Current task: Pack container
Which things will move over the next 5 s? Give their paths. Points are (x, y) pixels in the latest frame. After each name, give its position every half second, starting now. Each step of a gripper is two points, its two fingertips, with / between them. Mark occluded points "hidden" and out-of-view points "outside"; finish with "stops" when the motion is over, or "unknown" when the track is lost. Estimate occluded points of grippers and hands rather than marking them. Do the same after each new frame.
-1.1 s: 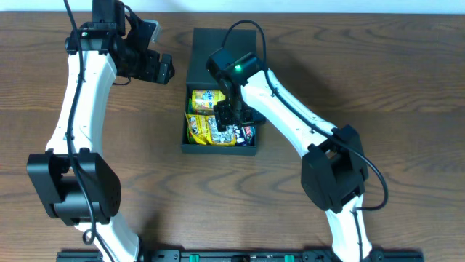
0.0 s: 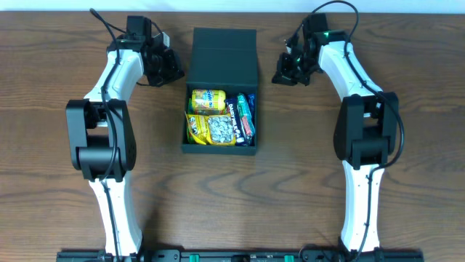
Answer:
dark green box with hinged lid: (221, 92) (221, 91) (219, 85) (216, 79) (216, 91) (218, 110) (221, 119) (225, 119) stops
left gripper: (183, 75)/(181, 71) (186, 72)/(185, 68) (180, 64)/(179, 58) (174, 55)/(174, 48) (175, 72)/(174, 66) (178, 98)/(176, 93) (176, 113)/(175, 108) (171, 117)/(170, 111) (169, 143)/(158, 139) (172, 200)/(133, 203) (168, 185)/(120, 190)
right gripper: (273, 81)/(276, 82) (260, 74)/(263, 77) (258, 61)/(260, 68) (256, 49)/(257, 58) (260, 69)/(262, 76) (268, 101)/(270, 105) (276, 111)/(280, 114) (287, 102)/(291, 105) (289, 126)/(296, 126) (276, 206)/(293, 196) (272, 206)/(297, 195)

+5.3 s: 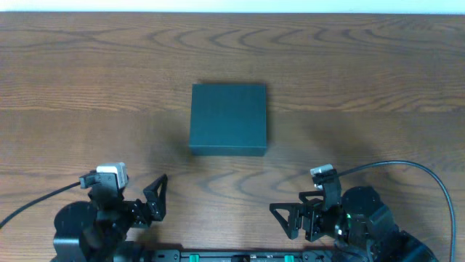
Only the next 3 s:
left gripper: (166, 175)/(110, 180) (153, 167)/(103, 173) (153, 163)/(104, 170) stops
right gripper: (270, 207)/(299, 194) (270, 207)/(299, 194) (270, 207)/(299, 194) (270, 207)/(299, 194) (285, 188)/(321, 170) (292, 186)/(333, 173) (294, 187)/(335, 175)

